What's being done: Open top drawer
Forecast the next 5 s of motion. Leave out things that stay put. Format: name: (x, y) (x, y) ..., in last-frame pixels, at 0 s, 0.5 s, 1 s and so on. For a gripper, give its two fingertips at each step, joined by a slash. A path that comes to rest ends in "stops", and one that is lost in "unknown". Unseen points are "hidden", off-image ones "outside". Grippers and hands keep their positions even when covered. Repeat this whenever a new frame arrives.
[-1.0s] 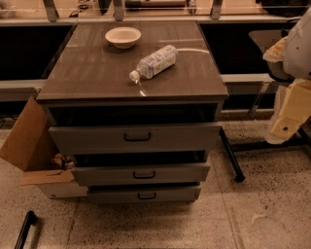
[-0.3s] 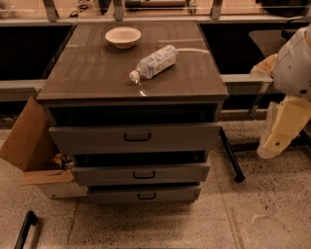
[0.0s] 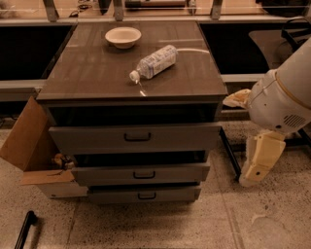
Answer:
robot gripper: (224, 102)/(245, 183) (218, 102)/(239, 182) (202, 108)/(225, 183) (198, 111)/(218, 183) (194, 115)/(212, 182) (188, 118)/(203, 181) (184, 119)/(198, 179) (182, 118)/(196, 176) (179, 117)/(192, 172) (177, 119)/(188, 170) (176, 121)/(185, 165)

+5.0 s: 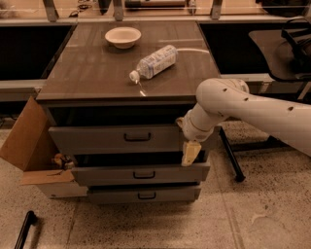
grey top drawer: (135, 129) (135, 137) (134, 140) (134, 142) (134, 143) (134, 143) (134, 144) (134, 147) (133, 153) stops
robot gripper: (176, 121)/(185, 165) (180, 135)/(184, 157) (183, 139)/(186, 157) (186, 136)/(189, 162) (189, 124)/(194, 177) (187, 129)/(197, 184) (185, 143)/(196, 186) (185, 154)/(190, 180) (188, 168)/(190, 180) (188, 163)/(192, 184) (189, 147)/(201, 191)

